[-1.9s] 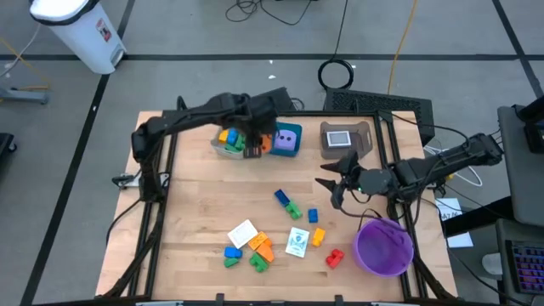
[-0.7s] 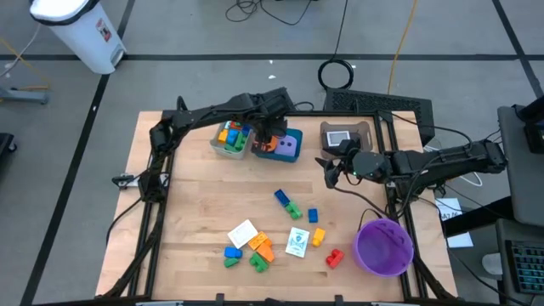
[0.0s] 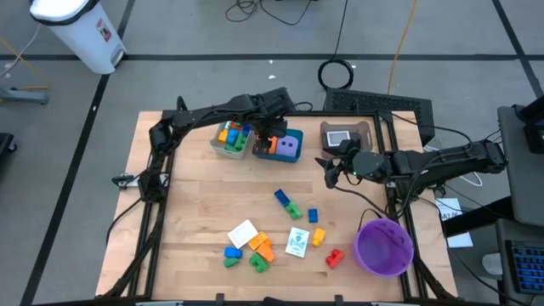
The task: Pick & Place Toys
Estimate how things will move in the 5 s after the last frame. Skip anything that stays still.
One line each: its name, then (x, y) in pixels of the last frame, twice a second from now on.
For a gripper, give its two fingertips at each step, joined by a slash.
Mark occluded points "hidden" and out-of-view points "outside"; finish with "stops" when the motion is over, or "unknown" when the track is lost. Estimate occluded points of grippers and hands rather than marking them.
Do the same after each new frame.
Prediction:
green toy brick: (292, 209) (292, 209) (292, 209) (292, 209) (292, 209) (292, 209) (292, 209) (288, 201) (268, 185) (211, 163) (200, 165)
robot's left gripper: (272, 134)/(270, 145) (282, 129)/(284, 140) (274, 137)/(274, 147) (246, 141)/(245, 155) (248, 171)/(249, 186) (256, 192)/(258, 207) (256, 192)/(258, 207) (257, 187)/(258, 202) (259, 174)/(261, 188) (266, 163)/(270, 175) (277, 168)/(278, 181)
robot's right gripper: (316, 158)/(323, 149) (314, 159)/(321, 151) (307, 163)/(311, 155) (298, 187)/(301, 180) (297, 211)/(302, 203) (295, 211)/(301, 204) (292, 211)/(298, 204) (292, 208)/(294, 206) (285, 176)/(285, 175) (295, 156)/(295, 155) (295, 151)/(295, 150)

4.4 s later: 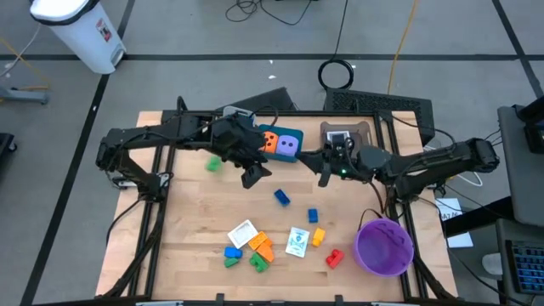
green toy brick: (213, 163) (202, 164) (191, 165) (180, 167) stops
long blue toy brick: (281, 197) (281, 197) (281, 197) (281, 197) (283, 199) (286, 201) (288, 203) (288, 203) hidden (272, 141) (272, 119)
robot's left gripper: (267, 162)/(270, 174) (273, 168)/(275, 180) (290, 162)/(290, 178) (258, 157)/(258, 170) (231, 155)/(231, 165) (231, 154)/(231, 167) (232, 153)/(231, 165) (231, 146)/(232, 158) (230, 135)/(232, 146) (240, 130)/(241, 139) (266, 130)/(265, 139)
robot's right gripper: (295, 154)/(295, 154) (294, 154)/(294, 152) (292, 158)/(292, 157) (277, 187)/(277, 186) (278, 198)/(284, 190) (271, 202)/(282, 191) (276, 203)/(285, 191) (283, 206)/(290, 192) (286, 198)/(288, 194) (266, 137)/(268, 134) (271, 115)/(273, 111)

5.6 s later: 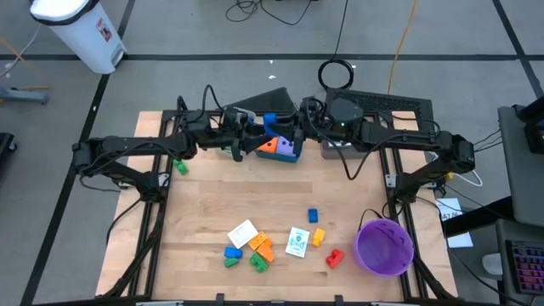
long blue toy brick: (270, 124) (265, 132) (263, 132) (259, 128) (246, 118) (236, 116) (236, 127) (237, 139) stops
robot's left gripper: (273, 130)/(272, 139) (273, 133)/(271, 141) (273, 139)/(272, 145) (270, 136)/(268, 140) (255, 117)/(253, 121) (243, 118)/(243, 121) (234, 138)/(236, 141) (235, 147)/(237, 150) (233, 141)/(237, 147) (246, 114)/(251, 122) (257, 99)/(257, 105)
robot's right gripper: (268, 124)/(270, 121) (264, 132)/(265, 129) (261, 132)/(262, 129) (261, 129)/(262, 125) (274, 105)/(271, 102) (273, 122)/(269, 119) (272, 143)/(274, 137) (276, 147)/(278, 141) (276, 147)/(278, 142) (269, 146)/(269, 140) (266, 152)/(266, 141)

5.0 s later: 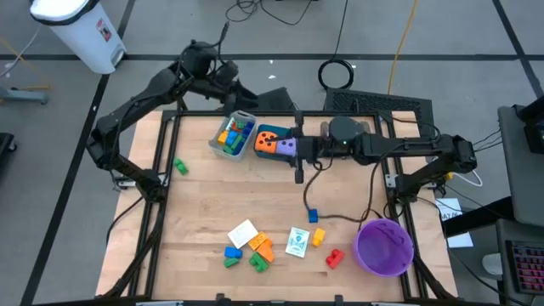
robot's left gripper: (257, 99)/(257, 105) (260, 116)/(258, 119) (267, 128)/(270, 129) (270, 109)/(273, 112) (284, 109)/(288, 115) (292, 147)/(293, 156) (288, 189)/(285, 201) (279, 220)/(273, 234) (277, 225)/(271, 240) stops
robot's right gripper: (266, 152)/(266, 141) (269, 139)/(269, 132) (272, 129)/(271, 126) (285, 100)/(292, 91) (304, 123)/(310, 117) (319, 168)/(320, 162) (319, 217)/(319, 209) (308, 219)/(308, 210) (310, 222)/(308, 207) (312, 224)/(310, 206) (316, 221)/(315, 206)

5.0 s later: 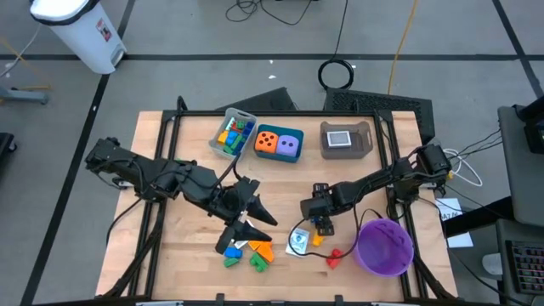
small blue toy brick: (313, 215) hidden hidden hidden (313, 215) hidden hidden hidden hidden hidden (298, 163)
robot's left gripper: (277, 225)/(271, 240) (275, 226)/(270, 240) (275, 225)/(270, 240) (276, 224)/(271, 239) (276, 223)/(272, 238) (275, 224)/(270, 239) (273, 226)/(269, 241) (273, 226)/(269, 241) (273, 226)/(269, 241) (274, 224)/(270, 239) (278, 207)/(276, 220)
robot's right gripper: (316, 221)/(315, 206) (312, 220)/(311, 208) (313, 219)/(312, 209) (312, 215)/(312, 205) (309, 205)/(311, 199) (310, 203)/(318, 195) (307, 212)/(318, 206) (314, 211)/(323, 206) (322, 209)/(327, 205) (319, 196)/(324, 193) (302, 176)/(305, 173)

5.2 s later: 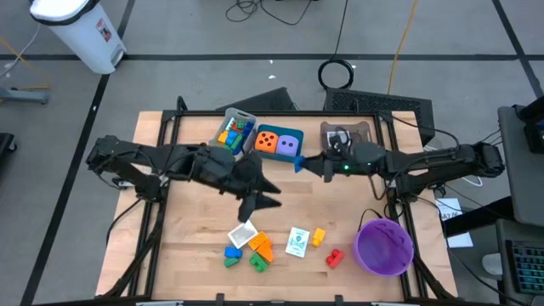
small blue toy brick: (298, 163) (300, 154) (301, 151) (301, 150) (302, 150) (303, 152) (302, 149) (291, 141) (275, 128) hidden hidden
robot's left gripper: (281, 192)/(281, 204) (283, 160)/(288, 166) (301, 162)/(305, 169) (304, 150)/(309, 156) (305, 153)/(308, 157) (305, 157)/(308, 162) (305, 157)/(308, 162) (301, 147)/(303, 153) (253, 128)/(258, 134) (228, 126)/(235, 131) (219, 137)/(226, 142)
robot's right gripper: (298, 163)/(300, 161) (302, 152)/(301, 150) (303, 151)/(302, 148) (304, 150)/(302, 148) (303, 151)/(301, 148) (303, 155)/(301, 151) (304, 148)/(302, 143) (310, 136)/(307, 132) (308, 137)/(307, 132) (305, 149)/(307, 142) (305, 152)/(307, 144)

